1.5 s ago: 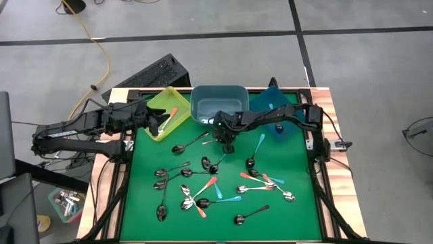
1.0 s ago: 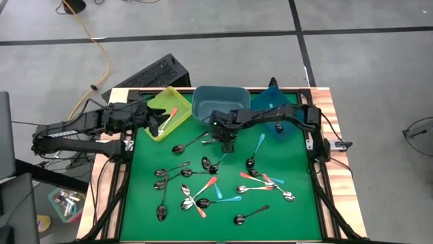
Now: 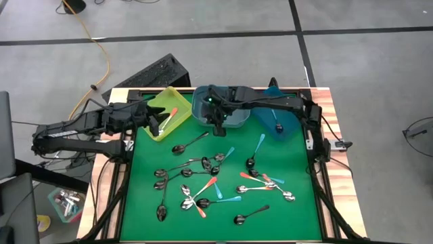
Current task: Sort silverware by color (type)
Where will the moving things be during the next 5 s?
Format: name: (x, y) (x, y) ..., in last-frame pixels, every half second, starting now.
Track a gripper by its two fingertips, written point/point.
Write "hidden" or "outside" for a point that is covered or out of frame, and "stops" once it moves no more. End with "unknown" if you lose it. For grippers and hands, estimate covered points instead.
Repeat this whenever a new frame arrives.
small black spoon: (208, 159) (208, 159) (208, 159) (208, 159) (207, 159) (207, 158) (209, 152) stops
robot's right gripper: (208, 123)/(208, 123) (215, 131)/(214, 127) (214, 154)/(213, 147) (208, 162)/(208, 155) (213, 164)/(214, 157) (214, 158)/(214, 158) (214, 150)/(214, 150) (212, 138)/(212, 137) (211, 148)/(212, 141) (212, 152)/(212, 145) (213, 154)/(214, 147)

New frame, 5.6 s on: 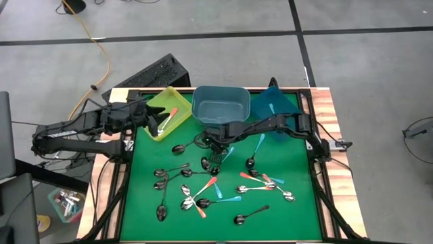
small black spoon: (210, 148) (211, 148) (213, 137) (216, 111) (213, 85) (216, 91) (222, 98) (221, 103) (221, 105) stops
robot's left gripper: (165, 109)/(169, 113) (165, 107)/(169, 112) (165, 105)/(169, 108) (165, 100)/(168, 103) (161, 90)/(164, 92) (155, 83)/(159, 84) (154, 83)/(159, 84) (153, 82)/(158, 83) (153, 82)/(158, 83) (154, 84)/(159, 85) (162, 101)/(166, 104)
robot's right gripper: (214, 150)/(214, 150) (212, 150)/(212, 150) (211, 148)/(211, 148) (209, 111)/(209, 111) (215, 84)/(215, 84) (219, 97)/(219, 97) (223, 102)/(223, 102) (224, 108)/(224, 108) (224, 107)/(224, 106) (222, 103)/(223, 100) (217, 84)/(218, 81)

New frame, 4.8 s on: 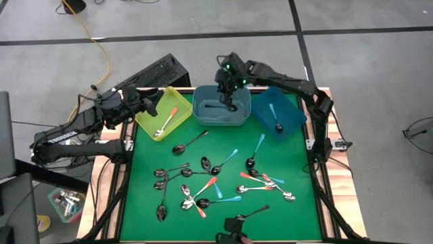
large black spoon: (163, 200) (163, 200) (163, 200) (163, 200) (163, 200) (163, 200) (163, 200) (171, 196) (179, 183) (176, 156) (174, 144)
robot's left gripper: (158, 90)/(163, 92) (163, 111)/(168, 114) (172, 132)/(174, 138) (167, 165)/(169, 171) (160, 183)/(166, 186) (161, 195)/(168, 198) (160, 195)/(165, 197) (169, 196)/(169, 196) (181, 188)/(181, 188) (178, 151)/(178, 151) (176, 145)/(176, 145)
robot's right gripper: (217, 91)/(218, 88) (219, 84)/(220, 81) (222, 116)/(223, 112) (238, 144)/(238, 139) (243, 159)/(243, 154) (245, 164)/(245, 159) (245, 164)/(245, 159) (244, 160)/(244, 155) (237, 152)/(238, 147) (213, 146)/(214, 141) (190, 143)/(190, 138)

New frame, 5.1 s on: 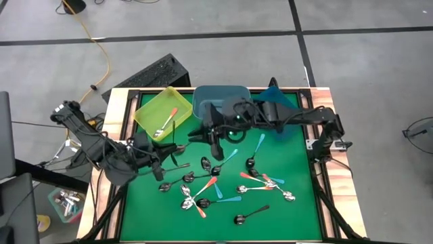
large black spoon: (174, 144) (166, 127) (159, 116) (168, 108) (176, 107) (186, 102) (190, 95) (195, 85) (217, 81) (222, 89) (223, 96)
robot's left gripper: (176, 144)/(176, 144) (168, 128)/(168, 128) (161, 115)/(161, 115) (170, 109)/(170, 109) (178, 109)/(178, 109) (189, 100)/(189, 100) (189, 96)/(189, 96) (187, 93)/(189, 97) (184, 90)/(187, 94) (171, 92)/(174, 95) (166, 89)/(169, 92)
robot's right gripper: (189, 141)/(189, 136) (183, 126)/(182, 120) (171, 109)/(172, 97) (172, 100)/(174, 89) (171, 100)/(175, 89) (177, 103)/(179, 97) (181, 95)/(181, 94) (187, 82)/(188, 82) (212, 79)/(212, 78) (216, 90)/(216, 89) (217, 97)/(217, 96)

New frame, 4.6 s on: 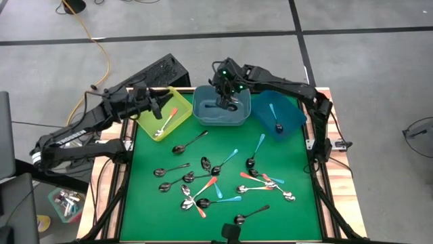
large black spoon: (223, 91) (223, 97) (223, 102) (223, 109) (224, 112) stops
robot's left gripper: (169, 91)/(172, 94) (166, 90)/(169, 92) (166, 90)/(169, 92) (165, 89)/(168, 92) (164, 93)/(168, 96) (175, 106)/(178, 110) (179, 120)/(182, 125) (188, 130)/(190, 135) (188, 134)/(190, 139) stops
robot's right gripper: (216, 92)/(216, 91) (216, 98)/(216, 97) (215, 101)/(215, 101) (216, 108)/(217, 107) (216, 111)/(218, 105) (205, 87)/(208, 78) (238, 64)/(242, 54) (265, 77)/(268, 67) (287, 86)/(290, 76) (280, 96)/(284, 87) (275, 99)/(278, 91)

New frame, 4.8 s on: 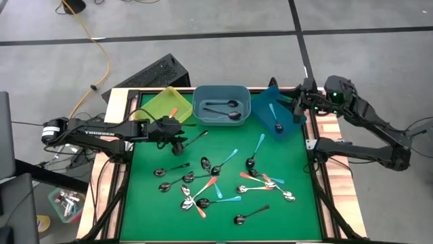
large black spoon: (189, 143) (189, 143) (189, 143) (189, 143) (189, 143) (189, 143) (189, 144) (191, 148) (191, 149) (182, 136) (176, 102)
robot's left gripper: (184, 133)/(187, 139) (184, 137)/(187, 142) (178, 140)/(181, 145) (178, 144)/(180, 150) (179, 145)/(179, 154) (176, 146)/(176, 155) (177, 150)/(177, 151) (181, 156)/(181, 156) (184, 156)/(184, 156) (185, 145)/(185, 145) (176, 119)/(176, 119)
robot's right gripper: (275, 99)/(278, 92) (275, 99)/(278, 91) (275, 98)/(278, 91) (273, 99)/(276, 92) (269, 101)/(273, 94) (269, 101)/(273, 94) (269, 101)/(273, 94) (269, 100)/(273, 94) (269, 100)/(273, 94) (260, 104)/(263, 98) (228, 102)/(229, 95)

